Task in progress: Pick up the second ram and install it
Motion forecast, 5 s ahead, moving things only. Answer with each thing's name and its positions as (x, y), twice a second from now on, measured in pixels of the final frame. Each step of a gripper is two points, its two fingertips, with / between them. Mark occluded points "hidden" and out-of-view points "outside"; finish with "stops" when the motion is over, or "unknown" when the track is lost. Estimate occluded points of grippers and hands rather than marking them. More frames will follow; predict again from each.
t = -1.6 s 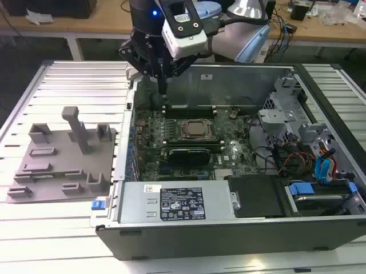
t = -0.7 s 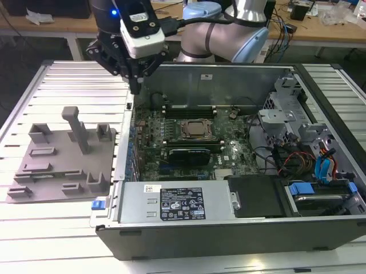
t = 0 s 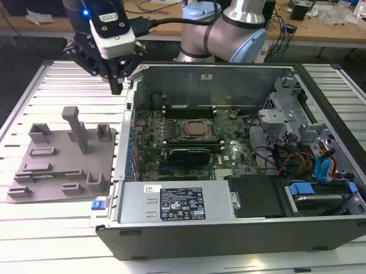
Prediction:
gripper: (118, 94)/(118, 94) (105, 95)/(105, 95) (99, 95)/(99, 95) (91, 96)/(91, 96) (87, 96)/(87, 96) (82, 96)/(82, 96) (72, 97)/(72, 97) (62, 97)/(62, 97) (53, 98)/(53, 98) (45, 98)/(45, 98) (40, 99)/(40, 99)

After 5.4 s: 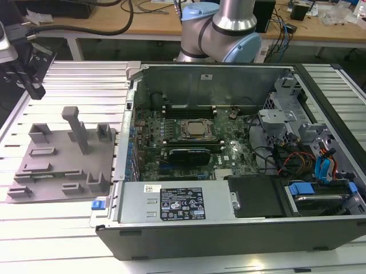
gripper: (36, 99)/(36, 99) (34, 100)/(34, 100) (32, 104)/(32, 104) (28, 104)/(28, 104) (23, 112)/(23, 112) stops

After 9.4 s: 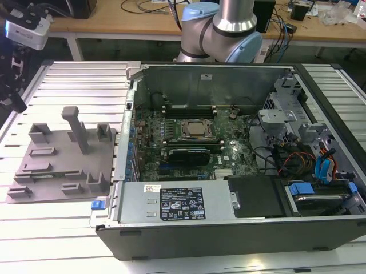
gripper: (17, 112)/(17, 112) (16, 112)/(16, 112) (15, 112)/(15, 112) (15, 113)/(15, 113) (14, 113)/(14, 113) (16, 109)/(12, 117) (17, 114)/(13, 121) (22, 121)/(18, 129) (23, 125)/(20, 132) (25, 128)/(22, 135) (27, 130)/(23, 138)

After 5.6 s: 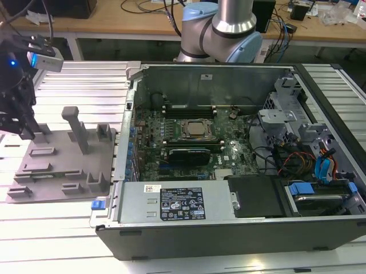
gripper: (29, 133)/(26, 141) (30, 135)/(27, 143) (31, 138)/(28, 146) (32, 142)/(29, 149) (32, 147)/(29, 154) (31, 151)/(28, 159) (33, 154)/(30, 161) (34, 155)/(31, 163) (35, 157)/(32, 165) (38, 163)/(35, 170) (41, 171)/(38, 178)

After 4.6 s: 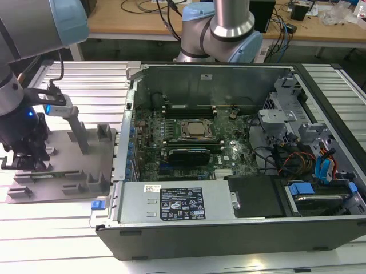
green RAM stick: (49, 175) (49, 175) (49, 175) (49, 175) (49, 175) (49, 175) (48, 175) (47, 173) (44, 169) (43, 166) (41, 164)
gripper: (38, 164)/(35, 172) (41, 172)/(39, 179) (44, 177)/(41, 184) (45, 178)/(42, 185) (44, 182)/(43, 182) (44, 182)/(43, 182) (44, 182)/(43, 182) (42, 179)/(42, 179) (39, 175)/(39, 176) (38, 173)/(38, 173) (36, 170)/(36, 170)

